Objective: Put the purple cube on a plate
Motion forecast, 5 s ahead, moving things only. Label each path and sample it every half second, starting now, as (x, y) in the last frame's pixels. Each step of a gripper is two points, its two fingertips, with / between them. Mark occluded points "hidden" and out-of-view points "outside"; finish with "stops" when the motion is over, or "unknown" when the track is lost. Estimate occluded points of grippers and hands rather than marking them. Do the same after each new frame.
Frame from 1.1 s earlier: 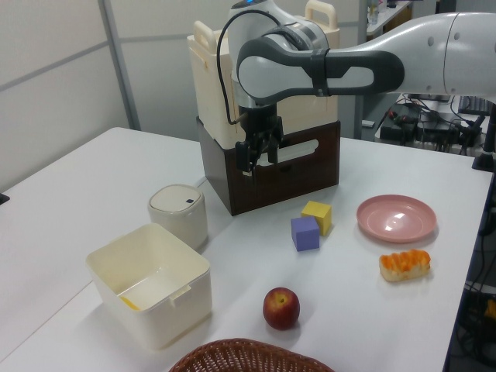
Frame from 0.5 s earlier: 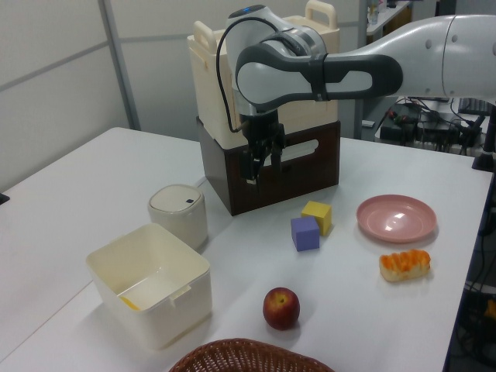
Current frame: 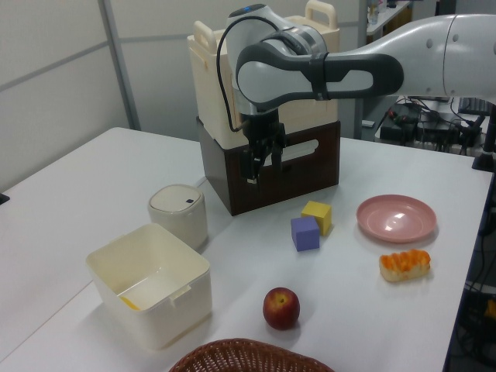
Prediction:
purple cube: (305, 233) (305, 233) (305, 233) (305, 233) (305, 233) (305, 233) (307, 233) (316, 224) (346, 203) (384, 202) (407, 212)
gripper: (277, 170)/(257, 190) (279, 166)/(259, 186) (295, 153)/(280, 173) (309, 171)/(302, 191) (301, 202)/(295, 223) (299, 213)/(297, 234) (301, 222)/(302, 237) (306, 215)/(307, 226) (337, 191)/(338, 202) (368, 179)/(369, 190) (368, 166)/(370, 184)

